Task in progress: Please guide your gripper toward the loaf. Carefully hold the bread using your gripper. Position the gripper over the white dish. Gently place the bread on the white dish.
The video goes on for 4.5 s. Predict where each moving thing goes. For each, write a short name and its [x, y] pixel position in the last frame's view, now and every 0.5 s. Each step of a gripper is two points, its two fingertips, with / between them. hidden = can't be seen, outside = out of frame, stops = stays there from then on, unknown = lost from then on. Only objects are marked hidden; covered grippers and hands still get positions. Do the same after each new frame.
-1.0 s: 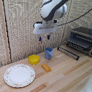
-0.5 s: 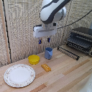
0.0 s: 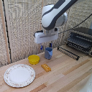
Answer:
small golden bread loaf: [46, 68] [46, 68] [46, 68] [46, 68] [46, 68] [46, 68] [45, 65] [42, 55] [34, 55] [24, 63]
gripper: [51, 46]/[43, 48] [52, 53]/[45, 55] [53, 59]/[45, 61] [53, 65]/[46, 68] [52, 67]/[45, 69] [50, 68]/[45, 70] [49, 64]/[45, 66] [46, 53]/[41, 55] [37, 53]/[32, 55] [27, 61]/[22, 64]

